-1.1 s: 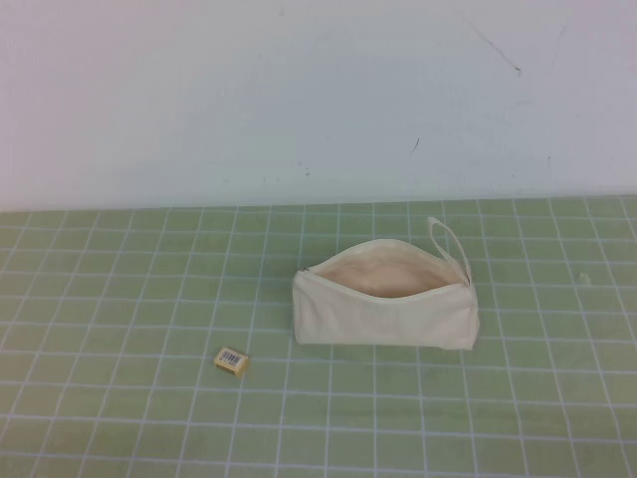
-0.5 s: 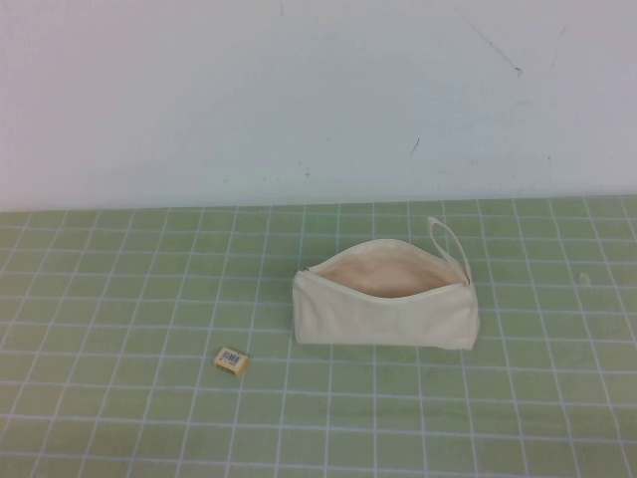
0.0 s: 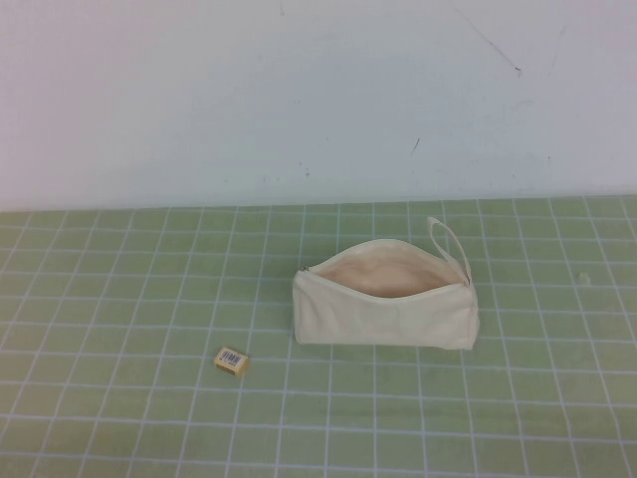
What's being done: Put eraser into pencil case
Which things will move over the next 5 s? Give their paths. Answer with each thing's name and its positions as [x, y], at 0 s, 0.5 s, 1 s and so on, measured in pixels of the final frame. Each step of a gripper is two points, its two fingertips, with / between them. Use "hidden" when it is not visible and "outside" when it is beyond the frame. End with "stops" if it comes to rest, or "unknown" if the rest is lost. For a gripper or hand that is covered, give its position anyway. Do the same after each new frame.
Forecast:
robot's left gripper: outside outside outside outside outside [31, 342]/[32, 343] [168, 322]/[168, 322] [198, 348]/[235, 363] [216, 350]/[251, 367] [214, 284]/[237, 294] [325, 163]/[350, 166]

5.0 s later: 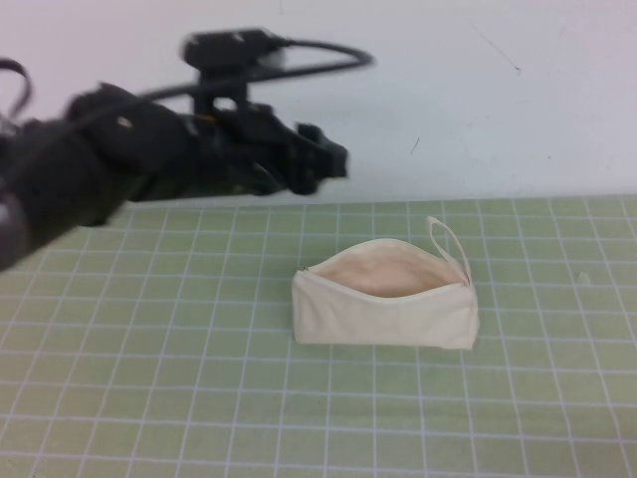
robot's left gripper: [325, 163]/[350, 166] [381, 227]/[406, 236] [382, 224]/[387, 228] [248, 309]/[248, 309] [130, 389]/[130, 390] outside outside stops

